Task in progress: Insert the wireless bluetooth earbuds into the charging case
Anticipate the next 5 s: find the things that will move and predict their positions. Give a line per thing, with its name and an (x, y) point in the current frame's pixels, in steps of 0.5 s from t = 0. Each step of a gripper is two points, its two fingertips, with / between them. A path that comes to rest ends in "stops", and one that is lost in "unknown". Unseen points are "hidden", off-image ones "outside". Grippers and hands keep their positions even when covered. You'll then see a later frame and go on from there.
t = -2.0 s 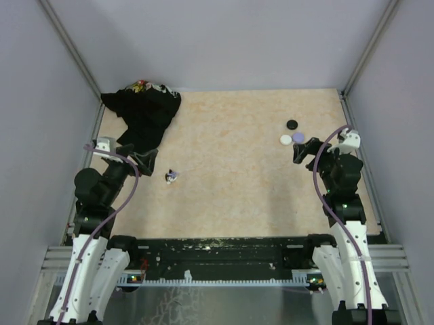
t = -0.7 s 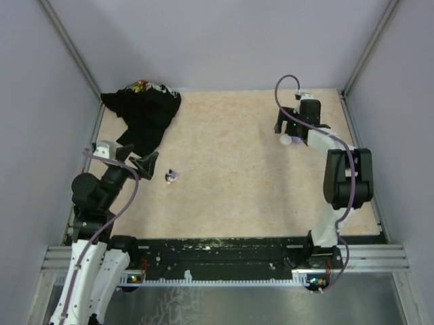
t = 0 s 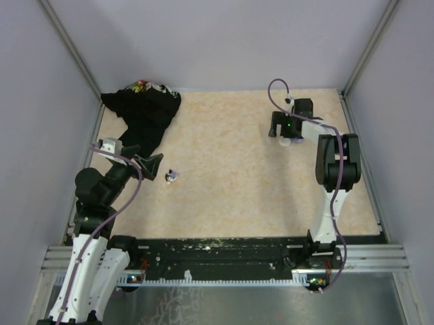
white charging case: (285, 142) hidden hidden hidden hidden hidden hidden hidden hidden (203, 158) (206, 163)
robot's left gripper: (140, 146)/(162, 154) (141, 146)/(162, 154) (142, 146)/(163, 154) (150, 149)/(168, 156) (162, 151)/(176, 155) (180, 159)/(190, 162) (195, 162)/(201, 164) (200, 163)/(204, 164) (202, 161)/(204, 162) (199, 153)/(201, 156) (205, 160)/(205, 164)
robot's right gripper: (268, 136)/(286, 137) (265, 145)/(283, 144) (267, 148)/(282, 146) (262, 156)/(272, 154) (233, 159)/(243, 153) (210, 166)/(217, 156) (202, 170)/(209, 158) (199, 172)/(205, 160) (199, 174)/(206, 158) (210, 168)/(219, 148) (207, 175)/(210, 157)

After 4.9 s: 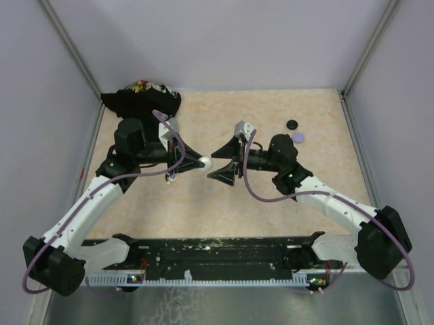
white charging case: (205, 163) (210, 165) (210, 164) (210, 164) (210, 166) (215, 167) (221, 170) (223, 170) stops
robot's left gripper: (204, 160)/(204, 164) (208, 162)/(208, 167) (208, 161)/(208, 166) (205, 153)/(208, 162) (202, 145)/(207, 158) (180, 139)/(198, 152) (165, 168)/(187, 168) (167, 180)/(181, 179) (166, 176)/(173, 175) (170, 183)/(174, 182) (173, 186)/(175, 186)
robot's right gripper: (207, 174)/(211, 156) (206, 173)/(207, 160) (206, 171)/(206, 166) (206, 171)/(207, 167) (207, 173)/(207, 169) (211, 173)/(212, 168) (220, 177)/(222, 173) (223, 178)/(225, 174) stops

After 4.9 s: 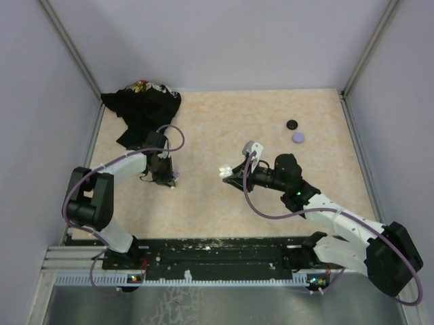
white earbud: (172, 187) (186, 196) (187, 195) (183, 195) (179, 195) (178, 196) (179, 196) (180, 196) (180, 196) (181, 196) hidden
robot's left gripper: (172, 185)/(174, 185) (186, 194)/(188, 194) (182, 192)/(192, 193) (175, 194)/(186, 194) (166, 194)/(181, 195) (158, 197)/(175, 198) (160, 194)/(178, 193) (170, 194)/(180, 193) (175, 194)/(182, 193) (178, 193)/(184, 192) (180, 192)/(182, 192)

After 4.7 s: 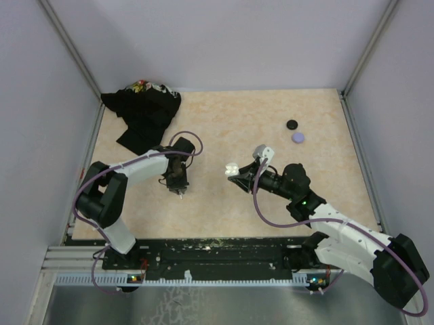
white charging case: (232, 169) (231, 165) (229, 161) (228, 156) (230, 150) (231, 149) (231, 150) stops
robot's left gripper: (179, 193)/(183, 192) (181, 186)/(183, 186) (193, 152)/(195, 152) (210, 139)/(212, 141) (228, 147)/(230, 149) (230, 147)/(232, 149) (230, 144)/(232, 146) (233, 146)/(235, 148) stops
robot's right gripper: (229, 176)/(231, 172) (228, 176)/(230, 173) (228, 167)/(230, 163) (225, 160)/(227, 156) (224, 154)/(227, 150) (224, 154)/(227, 149) (225, 155)/(228, 150) stops

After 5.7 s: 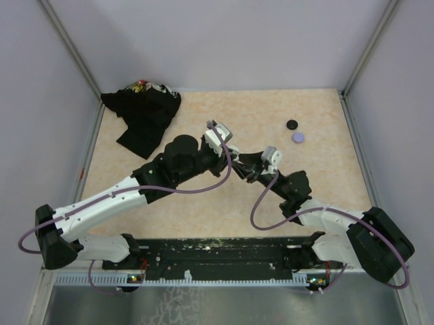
white charging case: (233, 153) (235, 155) (237, 158) (238, 161) (239, 162) (239, 163) (239, 163) (239, 163) stops
white earbud: hidden hidden (175, 179) hidden hidden hidden hidden hidden hidden (182, 187) (181, 190)
robot's left gripper: (234, 152)/(236, 155) (227, 150)/(240, 161) (193, 155)/(212, 160) (169, 174)/(184, 172) (170, 181)/(176, 179) (169, 179)/(175, 178) (169, 179)/(173, 178) (170, 177)/(175, 176) (176, 176)/(179, 176) (179, 188)/(182, 188) (175, 187)/(183, 187)
robot's right gripper: (226, 158)/(229, 153) (230, 158)/(233, 153) (232, 162)/(236, 158) (234, 166)/(237, 162) (235, 167)/(238, 164) (235, 167)/(238, 164) (235, 167)/(238, 163) (235, 167)/(238, 164) (234, 168)/(237, 165) stops

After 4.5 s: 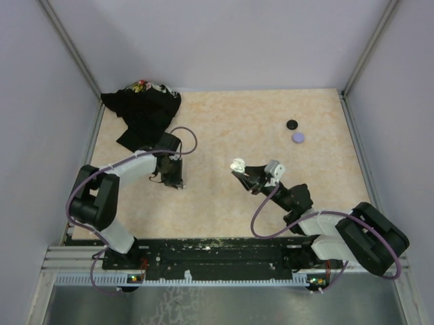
robot's left gripper: (179, 187)/(182, 187) (176, 187)/(183, 187) (174, 188)/(177, 188) (172, 182)/(178, 182) (180, 187)/(188, 188) (178, 194)/(185, 195) (180, 191)/(186, 192) (181, 186)/(187, 187) (175, 185)/(183, 187) (176, 186)/(184, 187) (182, 183)/(189, 184)

